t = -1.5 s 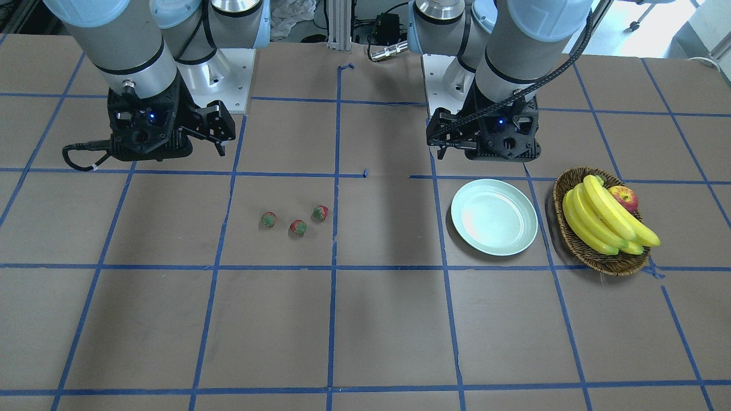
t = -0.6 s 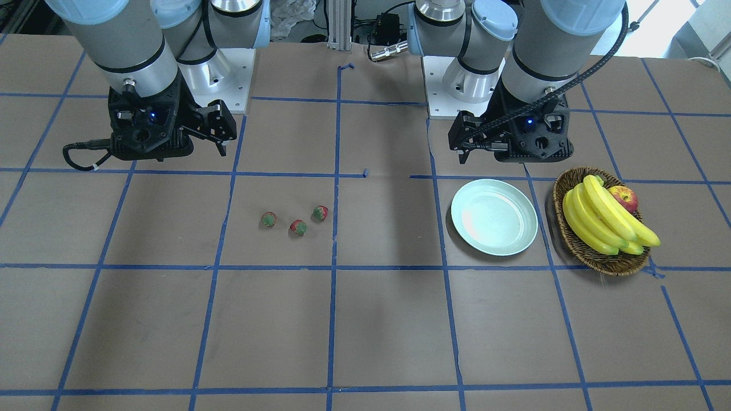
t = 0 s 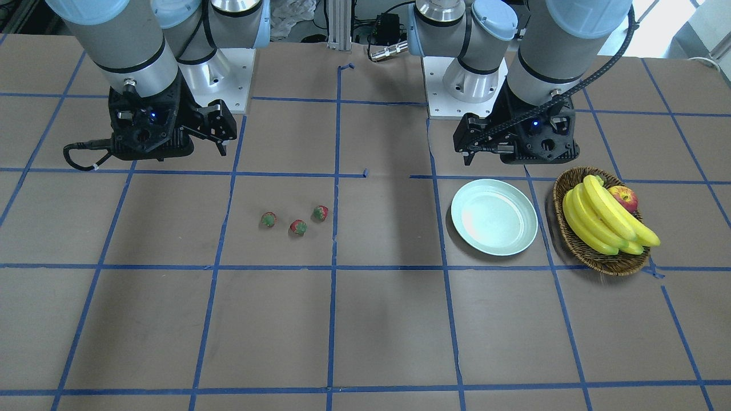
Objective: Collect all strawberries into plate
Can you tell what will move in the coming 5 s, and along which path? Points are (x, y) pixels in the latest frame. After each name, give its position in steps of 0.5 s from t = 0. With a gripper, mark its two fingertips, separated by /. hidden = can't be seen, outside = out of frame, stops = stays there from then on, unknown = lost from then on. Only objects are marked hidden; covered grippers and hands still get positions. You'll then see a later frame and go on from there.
robot's left gripper: (521, 160)/(468, 162) (520, 163)/(467, 165) (519, 165)/(467, 166) (519, 169)/(467, 171) (517, 174)/(465, 176) (515, 176)/(464, 178) (518, 176)/(467, 178) (518, 176)/(467, 178) (532, 178)/(481, 180) (543, 179)/(492, 182) (545, 181)/(494, 184)
robot's right gripper: (222, 152)/(165, 158) (226, 155)/(170, 161) (241, 167)/(187, 174) (261, 195)/(214, 203) (272, 213)/(232, 220) (279, 209)/(244, 214) (282, 209)/(247, 214) (279, 215)/(250, 219) (270, 219)/(256, 221) (275, 224)/(260, 226) (343, 214)/(328, 218)

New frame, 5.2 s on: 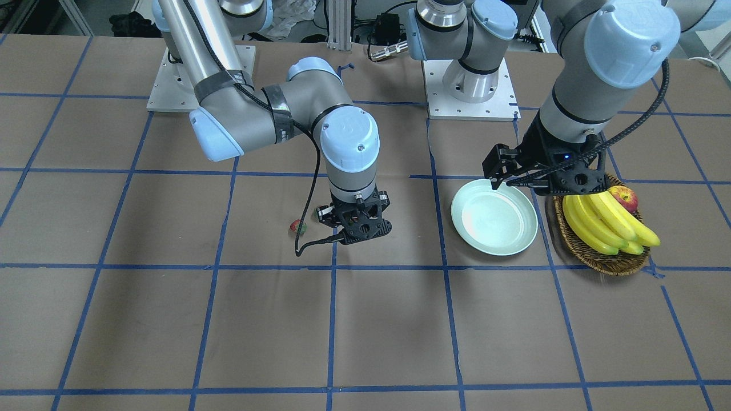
robot's right gripper: (362, 221)/(348, 225) (373, 226)/(360, 230) (384, 218)/(356, 227) (361, 212)/(318, 223) (323, 220)/(277, 228) (319, 225)/(276, 227) (318, 226)/(277, 224) (318, 230)/(279, 221) (315, 234)/(279, 219) stops

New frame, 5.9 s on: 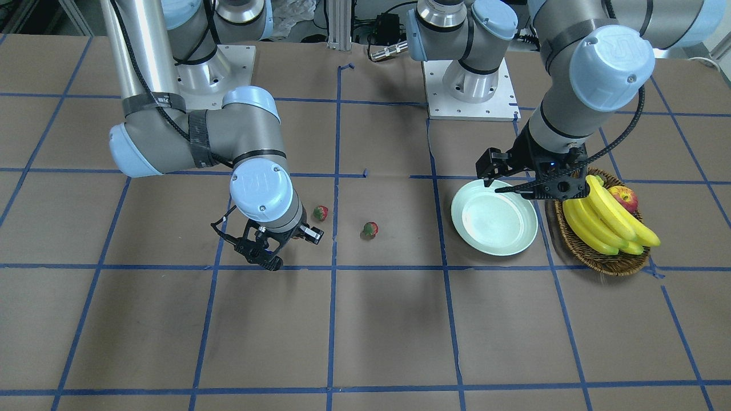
robot's left gripper: (534, 181)/(487, 183) (541, 183)/(493, 185) (545, 190)/(497, 194) stops
robot's right gripper: (304, 233)/(291, 225) (326, 227)/(311, 223) (364, 220)/(348, 219) (357, 212)/(343, 213) (359, 201)/(345, 203) (365, 197)/(352, 199) (365, 199)/(351, 202) (376, 196)/(341, 203) (367, 198)/(327, 206) (340, 202)/(303, 218) (335, 201)/(300, 215)

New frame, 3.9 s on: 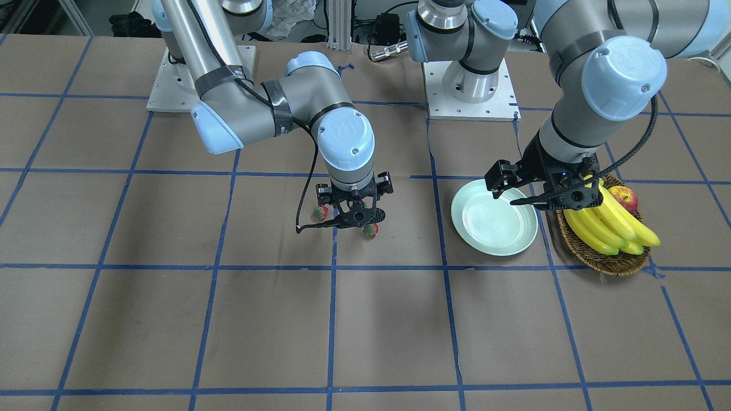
robot's right gripper: (374, 195)/(335, 203) (343, 203)/(305, 217) (336, 201)/(300, 216) (332, 202)/(300, 215) (327, 207)/(306, 216) (328, 214)/(316, 219) (363, 208)/(349, 214) (394, 201)/(382, 207) (409, 206)/(397, 212) (409, 211)/(398, 218) (416, 205)/(393, 219)

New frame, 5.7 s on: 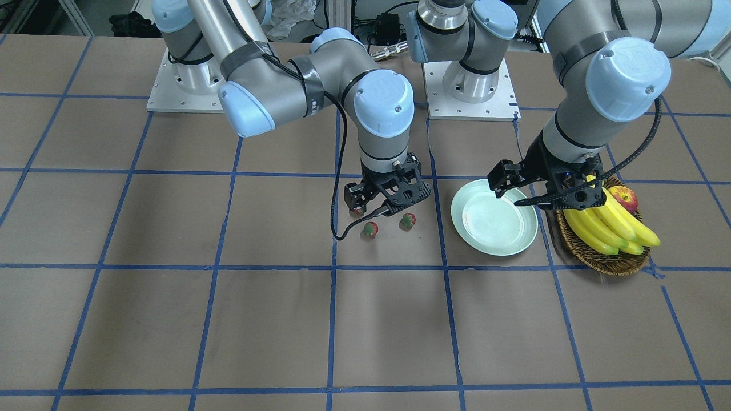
robot's left gripper: (545, 190)/(498, 194) (546, 191)/(499, 195) (542, 190)/(495, 196) (517, 193)/(469, 197) (479, 191)/(433, 196) (446, 199)/(404, 200) (431, 217)/(391, 213) (422, 222)/(387, 216) (420, 219)/(391, 214) (414, 218)/(396, 215) (425, 224)/(412, 221)
robot's right gripper: (400, 187)/(363, 206) (349, 173)/(305, 186) (296, 164)/(244, 171) (259, 163)/(204, 166) (232, 164)/(174, 167) (230, 163)/(173, 166) (232, 162)/(175, 165) stops

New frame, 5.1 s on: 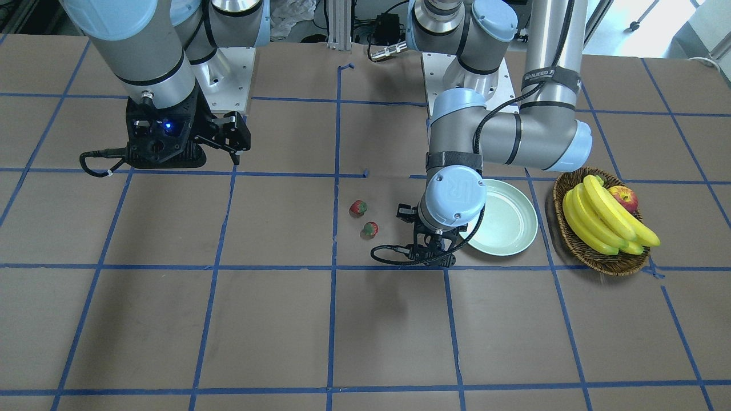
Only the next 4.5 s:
robot's left gripper: (434, 224)/(421, 222) (506, 217)/(492, 214) (537, 213)/(524, 210) (528, 220)/(514, 217) (535, 223)/(504, 217) (506, 225)/(463, 222) (443, 222)/(402, 224) (407, 230)/(368, 233) (395, 232)/(357, 237) (388, 231)/(351, 236)

